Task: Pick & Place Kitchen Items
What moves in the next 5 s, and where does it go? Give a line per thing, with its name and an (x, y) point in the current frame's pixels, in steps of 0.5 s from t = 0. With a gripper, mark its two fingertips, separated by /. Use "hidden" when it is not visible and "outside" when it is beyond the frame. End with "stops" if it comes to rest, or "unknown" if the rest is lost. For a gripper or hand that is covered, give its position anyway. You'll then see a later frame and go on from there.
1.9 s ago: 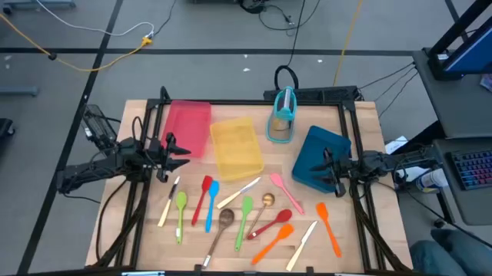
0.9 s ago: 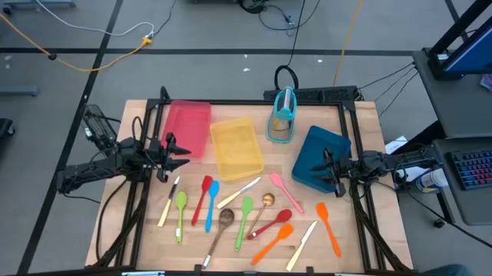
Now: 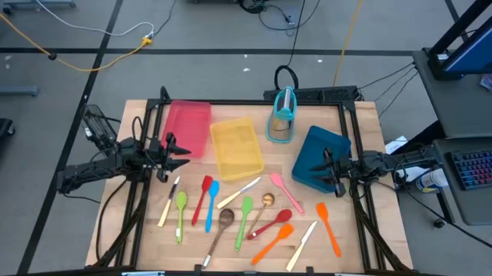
robot's right gripper: (311, 177)/(309, 172) (311, 177)/(309, 172) (311, 177)/(309, 172) (311, 177)/(309, 172) (311, 177)/(309, 172) (311, 177)/(310, 171) (311, 177)/(310, 171) (314, 160)/(313, 154) (315, 152)/(315, 147) (305, 174)/(303, 168) (280, 205)/(276, 194)

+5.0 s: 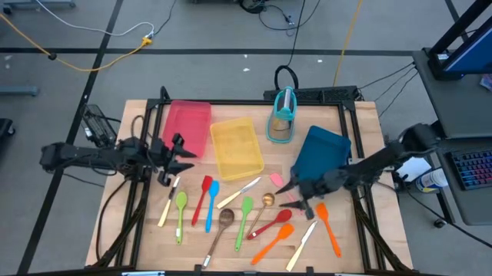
dark red spoon: (272, 223) (272, 223) (272, 223) (272, 222) (272, 221) (271, 221) (270, 222) (270, 220) (280, 199) (305, 166) (320, 161)
robot's left gripper: (198, 158)/(196, 166) (217, 166)/(215, 175) (221, 168)/(220, 176) stops
robot's right gripper: (279, 207)/(275, 195) (270, 228)/(265, 218) (274, 228)/(269, 219) (273, 222)/(271, 219) (271, 220)/(271, 220) (267, 223)/(265, 218) (265, 227)/(263, 221) (263, 225)/(262, 224) (273, 206)/(272, 204) (303, 157)/(305, 156) (318, 154)/(320, 153)

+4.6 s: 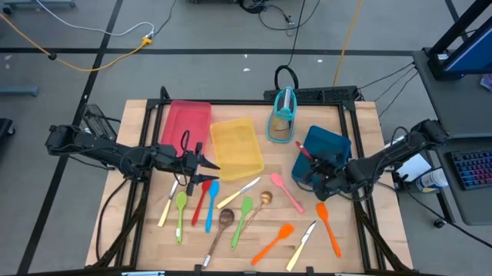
dark red spoon: (311, 159) (322, 161) (322, 163) (317, 164) (313, 163) stops
gold metal spoon: (256, 210) (256, 210) (256, 210) (256, 210) (256, 210) (256, 210) (257, 210) (257, 209) (268, 205) (292, 191) (314, 169)
robot's left gripper: (220, 169)/(219, 178) (220, 169)/(219, 178) (220, 169)/(219, 178) (220, 170)/(219, 178) (220, 172)/(218, 180) (216, 188)/(213, 196) (214, 193)/(211, 201) stops
robot's right gripper: (307, 155)/(309, 154) (319, 152)/(321, 152) (312, 154)/(317, 152) (288, 156)/(290, 151) (273, 196)/(271, 189) (254, 218)/(251, 209) (257, 217)/(254, 209) (257, 211)/(257, 209) (261, 217)/(261, 216) (280, 193)/(279, 192) (304, 163)/(304, 163)

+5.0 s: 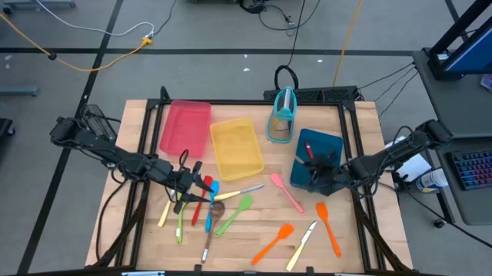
gold metal spoon: (314, 169) (315, 166) (316, 164) (318, 164) (319, 163) (319, 161) (323, 157) stops
robot's left gripper: (214, 193)/(210, 202) (214, 193)/(210, 202) (214, 193)/(210, 202) (214, 193)/(210, 202) (214, 193)/(210, 202) (214, 193)/(210, 201) (214, 193)/(210, 201) (214, 194)/(211, 203) (222, 202)/(221, 210) (223, 219)/(224, 227) (207, 227)/(212, 233)
robot's right gripper: (304, 163)/(304, 163) (315, 156)/(315, 155) (315, 160)/(317, 159) (300, 155)/(304, 152) (307, 155)/(309, 152) (311, 152)/(311, 152) (312, 145)/(312, 145) (291, 138)/(291, 138) (277, 163)/(278, 161) (272, 178)/(272, 169) (270, 185)/(270, 176)

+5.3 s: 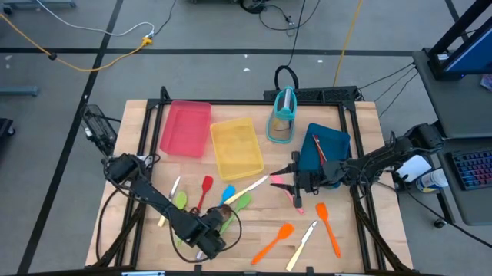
brown wooden spoon: (214, 228) (217, 222) (222, 212) (242, 194) (258, 184) (260, 181) (262, 179) (260, 179) (267, 175) (281, 167) (295, 159)
robot's left gripper: (207, 225)/(212, 231) (210, 222)/(211, 224) (220, 208)/(221, 210) (248, 189)/(249, 191) (265, 176)/(266, 179) (268, 171)/(269, 174) (268, 171)/(269, 174) (268, 174)/(269, 177) (266, 174)/(267, 178) (264, 171)/(265, 174) (261, 173)/(262, 177)
robot's right gripper: (270, 183)/(270, 175) (269, 179)/(269, 170) (269, 179)/(269, 170) (269, 186)/(268, 177) (260, 190)/(258, 181) (260, 186)/(259, 177) (259, 182)/(259, 179) (259, 183)/(259, 181) (264, 181)/(264, 178) (286, 161)/(286, 159) (298, 156)/(299, 154)

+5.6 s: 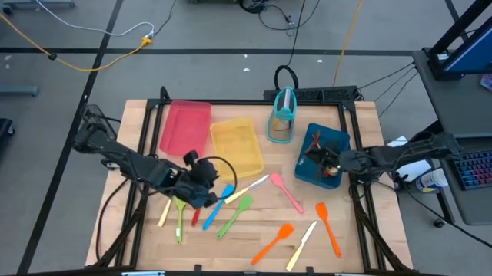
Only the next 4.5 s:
lime green spoon: (181, 215) (181, 215) (181, 215) (181, 215) (181, 215) (181, 215) (181, 215) (180, 214) (181, 212) (201, 203)
robot's left gripper: (218, 171)/(219, 174) (214, 163)/(215, 166) (214, 161)/(215, 165) (211, 162)/(213, 166) (199, 173)/(201, 177) (185, 199)/(187, 201) (178, 210)/(183, 214) (176, 208)/(183, 212) (179, 208)/(180, 209) (208, 197)/(209, 198)
robot's right gripper: (306, 153)/(306, 152) (314, 163)/(315, 162) (318, 163)/(319, 162) (311, 162)/(314, 160) (302, 155)/(301, 150) (299, 168)/(298, 158) (293, 171)/(292, 162) (292, 173)/(291, 163) (292, 173)/(291, 163) (287, 173)/(286, 163)

